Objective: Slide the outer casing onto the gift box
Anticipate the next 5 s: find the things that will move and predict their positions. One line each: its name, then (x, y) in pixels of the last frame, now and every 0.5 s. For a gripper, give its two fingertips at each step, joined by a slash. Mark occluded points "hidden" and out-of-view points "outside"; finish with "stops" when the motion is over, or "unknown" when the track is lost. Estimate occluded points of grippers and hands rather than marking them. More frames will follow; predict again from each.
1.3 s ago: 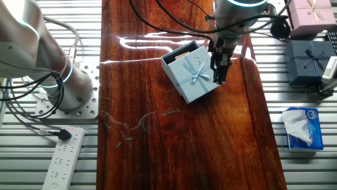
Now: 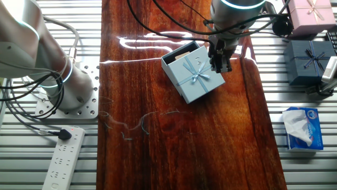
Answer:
gripper: (214, 69)/(214, 69) (214, 70)/(214, 70) (210, 85)/(210, 85) (215, 94)/(215, 94) (217, 97)/(217, 97) (215, 98)/(215, 98) (215, 98)/(215, 98) (214, 97)/(214, 97) (213, 97)/(213, 97) stops

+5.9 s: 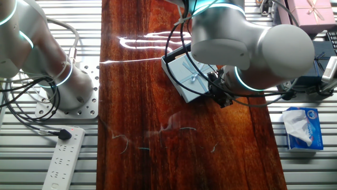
light blue gift box lid with bow: (195, 73) (195, 72) (194, 71) (194, 70) (193, 69) (191, 67) (191, 66) stops
gripper: (210, 94)/(210, 94) (209, 93)/(209, 93) (209, 92)/(209, 92) (208, 91)/(208, 91) (207, 89)/(207, 89) (206, 87)/(206, 87) (205, 85)/(205, 85) (204, 83)/(204, 83) (204, 82)/(204, 82) (204, 82)/(204, 82) (206, 79)/(206, 79)

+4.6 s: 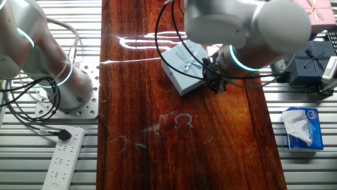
gripper: (205, 81)/(205, 81) (206, 77)/(206, 77) (209, 72)/(209, 72) (209, 73)/(209, 73) (210, 73)/(210, 73) (202, 65)/(202, 65) (187, 48)/(187, 48) (185, 45)/(185, 45) (185, 47)/(185, 47) stops

